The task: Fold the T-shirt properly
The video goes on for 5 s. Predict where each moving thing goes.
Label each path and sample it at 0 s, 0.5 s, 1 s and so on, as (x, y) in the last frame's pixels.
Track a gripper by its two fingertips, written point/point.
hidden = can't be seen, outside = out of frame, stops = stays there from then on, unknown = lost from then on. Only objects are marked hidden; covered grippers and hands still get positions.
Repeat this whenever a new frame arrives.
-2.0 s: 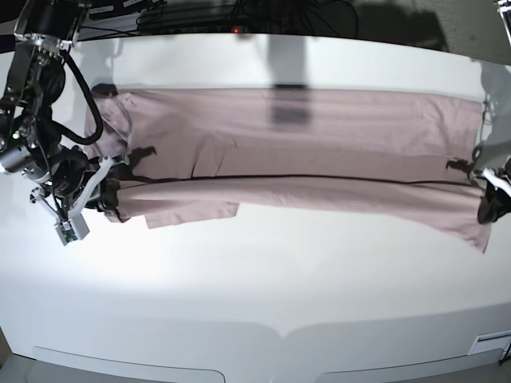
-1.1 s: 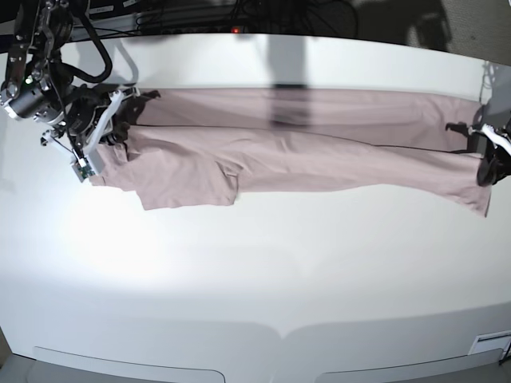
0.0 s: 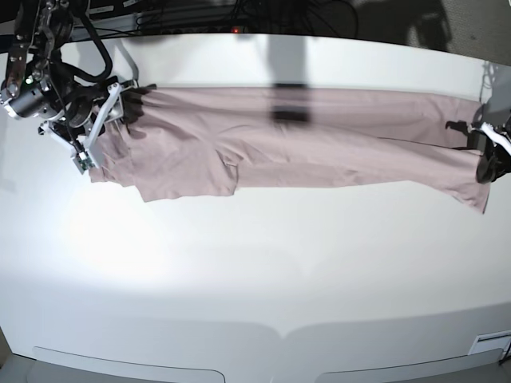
pink T-shirt: (287, 142) (287, 143) (283, 148) (281, 147) (280, 145) (281, 146) (282, 147) (292, 150) (287, 166) (275, 170) (291, 171)
robot's left gripper: (474, 178)/(474, 178) (475, 180)/(474, 180) (475, 178)/(474, 178) (470, 150)/(470, 150) (479, 142)/(464, 135) (483, 177)/(469, 173) (463, 156)/(448, 158) (457, 144)/(444, 147) (441, 180)/(428, 182) (431, 191)/(418, 190) (457, 192)/(445, 193)
robot's right gripper: (129, 126)/(108, 140) (168, 153)/(147, 167) (181, 147)/(162, 159) (181, 148)/(163, 159) (181, 148)/(163, 159) (181, 148)/(163, 160) (190, 161)/(171, 172) (204, 165)/(184, 175) (167, 181)/(147, 186) (163, 185)/(143, 190) (159, 201)/(138, 206)

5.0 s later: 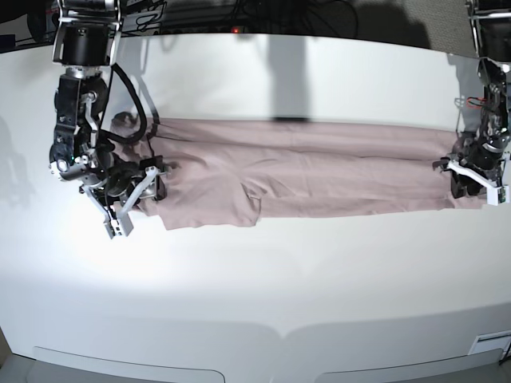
robot's left gripper: (457, 192)/(445, 193) (474, 231)/(461, 231) (485, 243)/(455, 237) outside/(483, 218) outside/(497, 186) (495, 193)/(473, 191) (496, 175)/(474, 172) (487, 171)/(468, 175) (480, 168)/(463, 174) (477, 171)/(467, 175) (483, 180)/(482, 180)
robot's right gripper: (159, 201)/(138, 206) (157, 205)/(136, 211) (157, 204)/(136, 210) (159, 231)/(138, 239) (134, 258)/(112, 269) (134, 243)/(112, 255) (140, 240)/(118, 253) stops

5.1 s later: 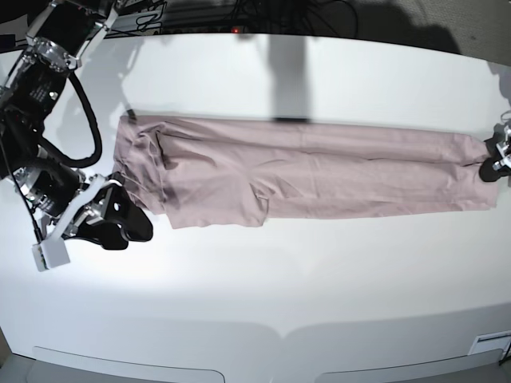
pink T-shirt: (299, 172) (285, 171) (271, 170) (257, 170) (259, 170) (259, 170) (259, 170) (259, 170) (258, 170) (253, 169) (248, 176)
robot's left gripper: (479, 179)/(478, 180) (417, 189)/(416, 189) (343, 189)/(342, 189) (341, 183)/(330, 181) (342, 224)/(329, 222) (356, 296)/(330, 281) (302, 268)/(279, 237) (331, 237)/(308, 210) (352, 178)/(329, 154) (335, 179)/(311, 154) (326, 197)/(302, 171)
robot's right gripper: (140, 240)/(118, 253) (140, 240)/(118, 252) (140, 240)/(118, 252) (140, 240)/(118, 252) (131, 243)/(108, 253) (107, 219)/(85, 222) (110, 175)/(85, 175) (137, 172)/(117, 169) (154, 173)/(139, 170) (148, 177)/(147, 177) (145, 220)/(145, 220)

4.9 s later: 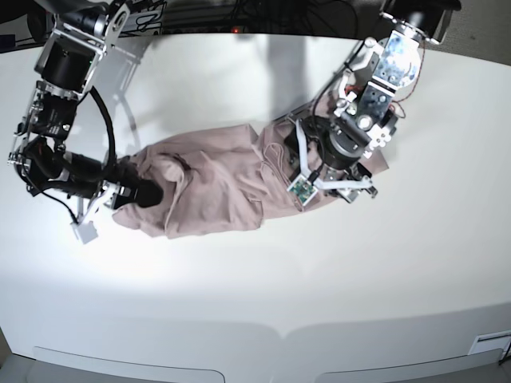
pink T-shirt: (249, 173) (242, 186) (239, 192) (260, 199) (287, 196) (302, 193) (303, 191) (303, 187) stops
robot's left gripper: (319, 188)/(295, 162) (329, 193)/(306, 167) (297, 207)/(282, 178) (315, 242)/(298, 213) (397, 335)/(373, 310) (423, 325)/(400, 300) (424, 325)/(400, 300) (424, 325)/(400, 300) (418, 313)/(389, 292) (385, 231)/(351, 216) (311, 155)/(278, 142)
robot's right gripper: (149, 207)/(148, 207) (143, 235)/(142, 236) (146, 242)/(146, 242) (201, 233)/(200, 233) (245, 231)/(245, 232) (320, 222)/(319, 222) (331, 217)/(318, 226) (375, 179)/(361, 195) (304, 250)/(285, 261) (276, 269)/(259, 276) (256, 253)/(240, 260)

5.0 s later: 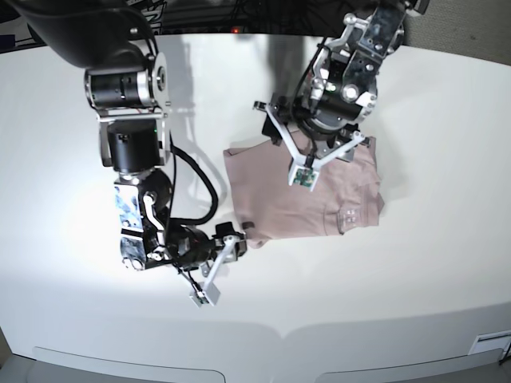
pink T-shirt: (303, 185) (310, 181) (311, 181) (307, 196) (303, 201) (305, 202) (308, 201) (322, 198) stops
robot's left gripper: (311, 155)/(278, 142) (333, 162)/(300, 147) (358, 162)/(328, 146) (362, 195)/(335, 177) (357, 213)/(331, 193) (370, 216)/(344, 195) (369, 216)/(344, 196) (366, 216)/(341, 194) (379, 232)/(354, 210) (393, 253)/(365, 234) (438, 262)/(407, 250)
robot's right gripper: (256, 253)/(240, 260) (258, 203)/(244, 215) (235, 187)/(222, 198) (233, 149)/(221, 162) (256, 131)/(245, 145) (251, 197)/(237, 212) (242, 184)/(228, 197) (277, 146)/(266, 162) (291, 133)/(282, 149) (278, 184)/(265, 200) (171, 290)/(151, 299)

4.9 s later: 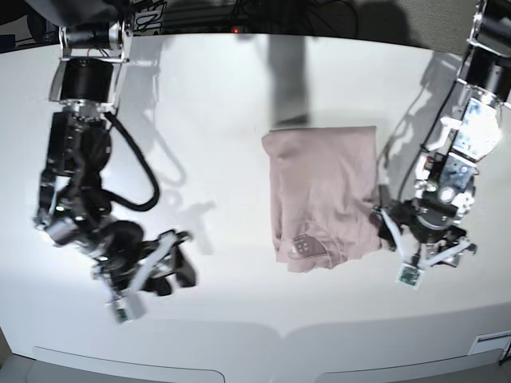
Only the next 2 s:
robot's left gripper: (418, 261)/(388, 245) (460, 202)/(428, 191) (507, 84)/(474, 70) outside outside
robot's right gripper: (203, 281)/(184, 292) (135, 206)/(116, 215) (116, 74)/(96, 87) outside outside

